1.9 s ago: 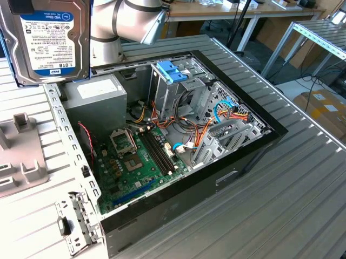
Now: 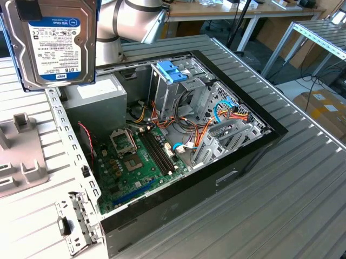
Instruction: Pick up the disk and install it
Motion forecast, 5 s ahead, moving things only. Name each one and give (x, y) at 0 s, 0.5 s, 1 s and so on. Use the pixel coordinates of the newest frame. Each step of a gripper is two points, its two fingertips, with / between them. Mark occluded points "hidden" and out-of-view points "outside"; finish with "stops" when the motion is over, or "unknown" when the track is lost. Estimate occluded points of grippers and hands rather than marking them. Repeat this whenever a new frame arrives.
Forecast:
hard disk in blue caddy: (53, 42) (55, 43) (56, 44) (58, 46) (60, 47) (62, 48) (64, 49) (66, 50) (69, 51) (70, 52) (72, 53)
gripper: (30, 9)/(34, 22) (32, 11)/(36, 23) (34, 13)/(39, 25) (36, 14)/(41, 26) (38, 15)/(43, 28) (40, 17)/(45, 29) (43, 19)/(48, 31) (46, 20)/(51, 32) (49, 22)/(54, 34) (51, 23)/(56, 36) (53, 25)/(58, 37)

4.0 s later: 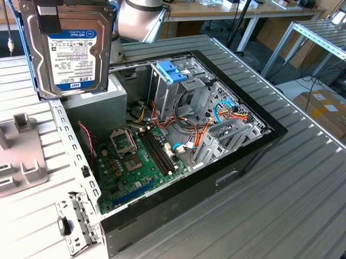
hard disk in blue caddy: (69, 51) (70, 52) (72, 53) (74, 54) (76, 55) (78, 56) (80, 57) (83, 58) (85, 59) (88, 60) (90, 61)
gripper: (49, 22)/(54, 34) (51, 23)/(56, 36) (53, 25)/(58, 37) (55, 26)/(60, 39) (57, 27)/(62, 40) (59, 28)/(64, 41) (61, 30)/(67, 42) (64, 31)/(69, 44) (67, 32)/(73, 45) (70, 34)/(76, 46) (73, 34)/(79, 47)

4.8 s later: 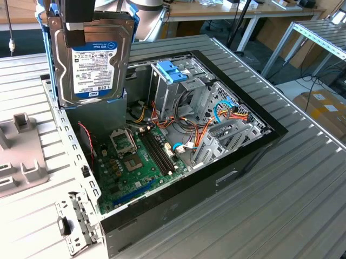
hard disk in blue caddy: (89, 60) (92, 61) (94, 62) (96, 62) (99, 63) (101, 63) (104, 64) (106, 65) (114, 70) (121, 75) (123, 77)
gripper: (72, 34)/(78, 47) (75, 35)/(81, 48) (78, 36)/(84, 49) (81, 37)/(87, 50) (83, 38)/(90, 51) (86, 39)/(93, 51) (89, 40)/(96, 52) (92, 41)/(99, 53) (95, 42)/(102, 54) (107, 51)/(115, 64) (109, 53)/(116, 66)

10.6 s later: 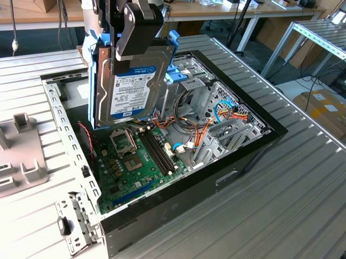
hard disk in blue caddy: (129, 83) (130, 83) (131, 84) (131, 85) (132, 86) (133, 87) (133, 87) (133, 88) (134, 89) stops
gripper: (115, 59)/(123, 73) (115, 60)/(123, 73) (116, 61)/(124, 74) (117, 62)/(125, 75) (117, 62)/(125, 76) (118, 63)/(126, 77) (118, 64)/(126, 78) (119, 64)/(127, 78) (119, 65)/(127, 79) stops

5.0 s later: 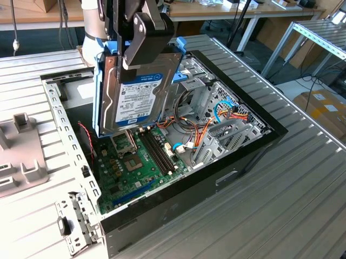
hard disk in blue caddy: (136, 90) (137, 90) (139, 90) (141, 91) (143, 91) (144, 91) (145, 91) (146, 91) (147, 92) (150, 92) (154, 92)
gripper: (121, 66)/(129, 81) (123, 67)/(131, 81) (124, 67)/(132, 81) (127, 67)/(136, 81) (130, 67)/(138, 81) (130, 67)/(139, 81) (131, 68)/(141, 82) (132, 69)/(143, 82) (134, 70)/(144, 83) (136, 70)/(147, 84) (143, 71)/(154, 84)

